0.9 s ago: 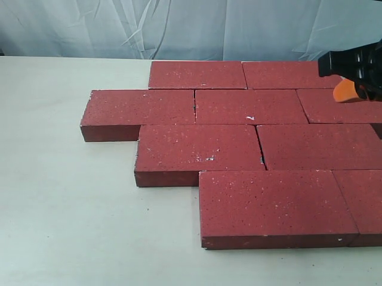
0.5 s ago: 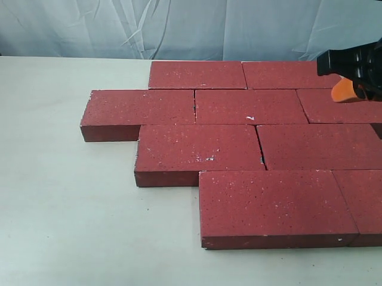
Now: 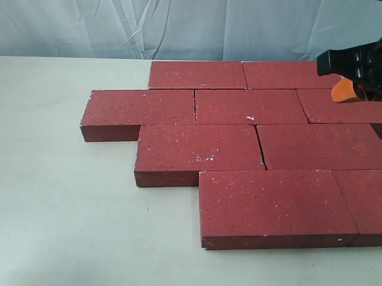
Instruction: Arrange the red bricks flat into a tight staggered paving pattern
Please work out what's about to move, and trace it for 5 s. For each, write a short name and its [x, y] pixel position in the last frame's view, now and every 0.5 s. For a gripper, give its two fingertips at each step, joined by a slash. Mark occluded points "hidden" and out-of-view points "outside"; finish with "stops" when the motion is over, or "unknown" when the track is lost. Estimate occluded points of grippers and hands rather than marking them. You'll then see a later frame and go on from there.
robot's right gripper: [339, 96]/[339, 96] [339, 96]/[339, 96] [339, 96]/[339, 96] [339, 95]/[339, 95] [339, 95]/[339, 95] [342, 96]/[342, 96] outside outside outside outside outside

